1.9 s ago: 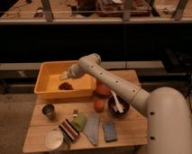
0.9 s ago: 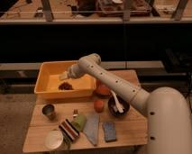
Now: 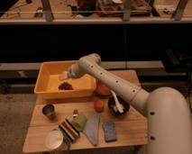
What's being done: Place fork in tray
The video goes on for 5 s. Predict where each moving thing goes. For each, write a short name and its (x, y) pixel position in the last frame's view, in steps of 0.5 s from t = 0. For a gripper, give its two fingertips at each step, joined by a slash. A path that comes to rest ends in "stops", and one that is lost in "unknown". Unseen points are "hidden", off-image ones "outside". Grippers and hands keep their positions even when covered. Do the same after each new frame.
robot's right gripper: (72, 79)/(59, 80) (72, 79)/(59, 80) (72, 83)/(59, 86) (72, 90)/(59, 94) (72, 92)/(59, 95) (75, 102)/(62, 104) (75, 106)/(63, 108) (75, 106)/(63, 108) (75, 106)/(63, 108) (80, 106)/(69, 107) (76, 109)/(65, 111)

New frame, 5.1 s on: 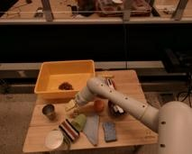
metal fork: (73, 129) (73, 129) (73, 129) (73, 129) (72, 129) (72, 129) (71, 129) (71, 127) (72, 125) (72, 121) (74, 116)
green plastic cup: (79, 122) (79, 122) (79, 122) (79, 122) (79, 122) (79, 122) (79, 122) (78, 121) (79, 121) (83, 122) (87, 121)
robot's right gripper: (76, 109)/(65, 111) (79, 109)/(67, 111) (80, 109)/(68, 111) (80, 109)/(69, 110) (80, 110)/(69, 111) (79, 111)/(68, 112) (77, 111)/(70, 112) (72, 114)/(71, 114) (72, 113)/(71, 113) (70, 109)/(69, 109) (71, 103)/(70, 103)

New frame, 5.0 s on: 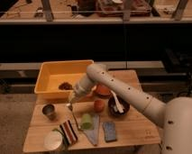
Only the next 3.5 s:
metal fork: (74, 116) (76, 108) (73, 98) (66, 86) (62, 76) (60, 75) (59, 77) (57, 78)
green plastic cup: (87, 121) (86, 122) (80, 122) stops
robot's right gripper: (71, 103)/(70, 103) (75, 94)/(74, 94) (75, 85)/(74, 85) (70, 75)/(69, 74) (66, 64)/(65, 64) (64, 63)/(63, 63) (61, 66)/(59, 65) (64, 70)/(52, 64)

